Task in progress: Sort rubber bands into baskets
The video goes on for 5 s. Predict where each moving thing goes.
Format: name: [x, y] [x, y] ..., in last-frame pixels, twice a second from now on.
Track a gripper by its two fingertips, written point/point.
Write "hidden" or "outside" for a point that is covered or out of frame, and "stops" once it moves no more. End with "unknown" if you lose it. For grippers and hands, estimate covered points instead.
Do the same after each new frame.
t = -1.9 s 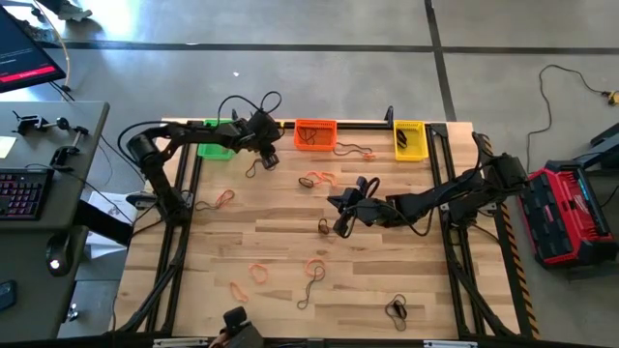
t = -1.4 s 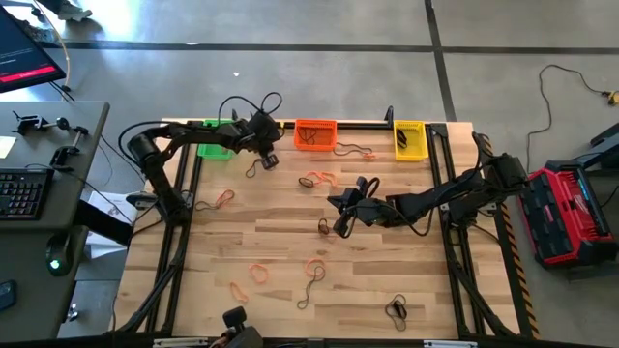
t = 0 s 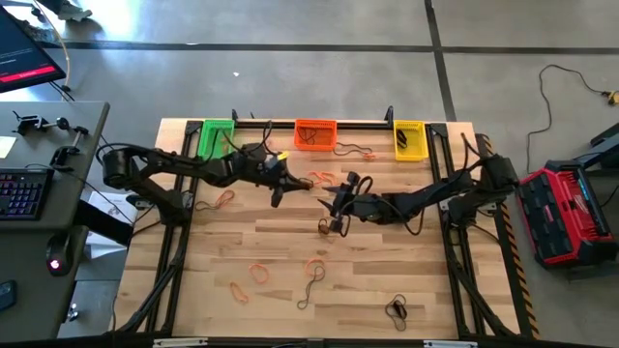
robot's left gripper: [305, 186]/[305, 186] [308, 192]/[308, 192] [309, 195]/[309, 195] [310, 192]/[310, 192] [310, 192]/[310, 192] [311, 197]/[311, 197] [311, 194]/[311, 196] [310, 185]/[311, 193] [308, 181]/[310, 190] [315, 188]/[316, 198] [318, 189]/[318, 199]
robot's right gripper: [318, 199]/[322, 189] [310, 196]/[314, 187] [311, 192]/[313, 188] [314, 191]/[314, 189] [312, 201]/[316, 190] [310, 196]/[312, 190] [313, 190]/[313, 190] [315, 190]/[315, 190] [326, 180]/[326, 180] [366, 150]/[366, 150] [397, 137]/[397, 137]

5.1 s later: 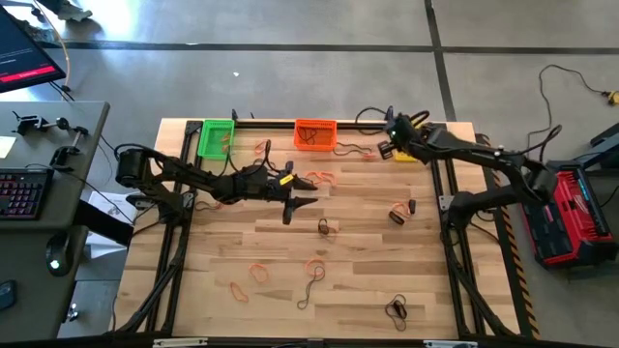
robot's left gripper: [318, 190]/[318, 199] [318, 190]/[318, 200] [318, 191]/[318, 200] [318, 191]/[318, 200] [318, 193]/[318, 203] [318, 193]/[318, 203] [315, 193]/[314, 203] [312, 197]/[312, 202] [312, 195]/[312, 195] [312, 197]/[312, 197] [316, 205]/[316, 205]
robot's right gripper: [400, 137]/[400, 137] [406, 142]/[406, 142] [407, 145]/[407, 145] [405, 146]/[406, 146] [403, 146]/[407, 146] [400, 145]/[409, 144] [388, 136]/[394, 135] [370, 146]/[371, 146] [356, 166]/[356, 166] [352, 176]/[352, 176] [350, 189]/[352, 184]

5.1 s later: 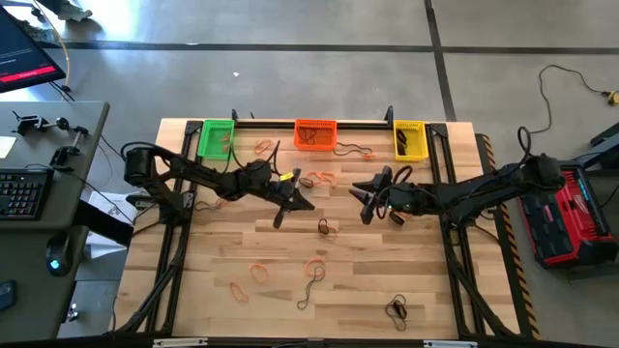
long black rubber band: [352, 149] [352, 149] [352, 149] [352, 149] [352, 149] [352, 149] [352, 148] hidden hidden hidden [318, 138]
robot's left gripper: [315, 209]/[315, 209] [311, 225]/[311, 225] [298, 216]/[298, 216] [296, 215]/[296, 215] [296, 216]/[296, 216] [296, 215]/[296, 215] [296, 215]/[296, 215] [296, 215]/[296, 215] [289, 203]/[289, 203] [284, 197]/[284, 197] [284, 197]/[284, 197]
robot's right gripper: [349, 190]/[352, 185] [348, 195]/[351, 189] [345, 173]/[350, 168] [352, 154]/[358, 146] [356, 150]/[362, 141] [358, 151]/[361, 147] [361, 145]/[362, 145] [361, 133]/[361, 133] [337, 126]/[337, 126] [330, 119]/[330, 119] [318, 123]/[318, 123]

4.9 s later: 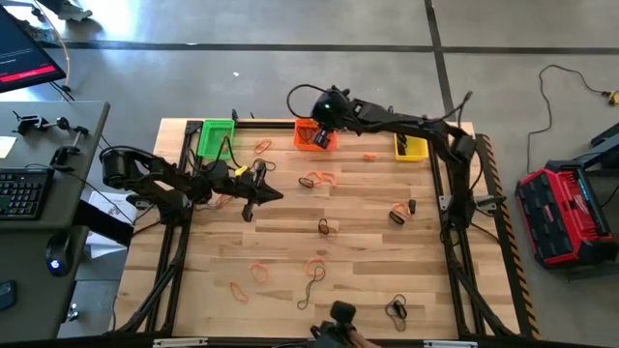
robot's left gripper: [284, 197]/[284, 197] [284, 197]/[284, 197] [284, 197]/[284, 197] [284, 198]/[284, 198] [284, 198]/[284, 198] [285, 196]/[285, 196] [284, 212]/[284, 212] [281, 238]/[281, 238] [273, 255]/[273, 255] [254, 266]/[253, 268] [251, 262]/[251, 266]
robot's right gripper: [318, 121]/[318, 121] [318, 131]/[318, 131] [317, 132]/[319, 129] [313, 131]/[314, 130] [303, 140]/[303, 140] [317, 162]/[317, 162] [324, 181]/[324, 181] stops

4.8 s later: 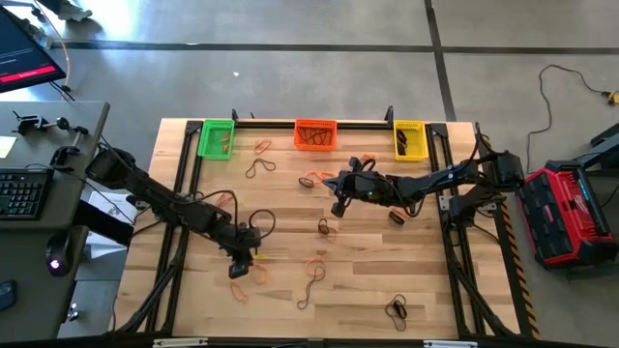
orange rubber band loop: [258, 274] [258, 274] [258, 267] [261, 236] [264, 205] hidden hidden hidden hidden hidden [222, 140]
robot's left gripper: [252, 261]/[252, 265] [251, 264]/[252, 269] [252, 265]/[252, 265] [262, 238]/[262, 238] [265, 185]/[265, 185] [234, 142]/[234, 142] [212, 130]/[212, 130] [209, 131]/[209, 131] [211, 130]/[211, 130] [215, 133]/[215, 133] [217, 128]/[220, 131]

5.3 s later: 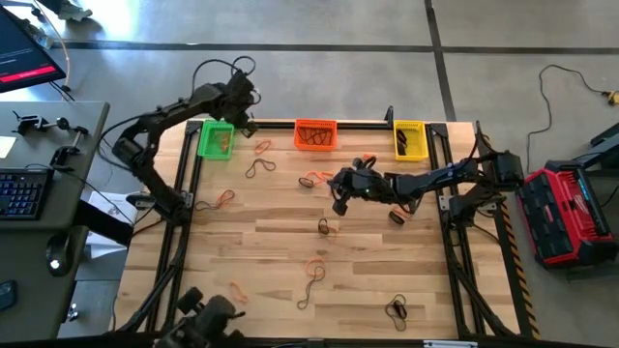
bundled orange rubber band: [368, 157] hidden hidden hidden hidden hidden [322, 188] [321, 192] [320, 197] [318, 203] [318, 205]
robot's left gripper: [239, 118]/[242, 121] [271, 132]/[273, 133] [285, 156]/[286, 158] [288, 162]/[288, 164] [289, 165]/[289, 167] [296, 178]/[296, 180] [310, 187]/[311, 194] [315, 193]/[315, 201] [315, 196]/[315, 204] [315, 199]/[314, 206] [316, 202]/[315, 209]
robot's right gripper: [327, 182]/[327, 182] [342, 167]/[344, 165] [363, 155]/[370, 150] [367, 156]/[373, 154] [362, 153]/[363, 153] [332, 175]/[333, 174] [324, 190]/[324, 190] [323, 199]/[323, 199] [322, 207]/[322, 207] stops

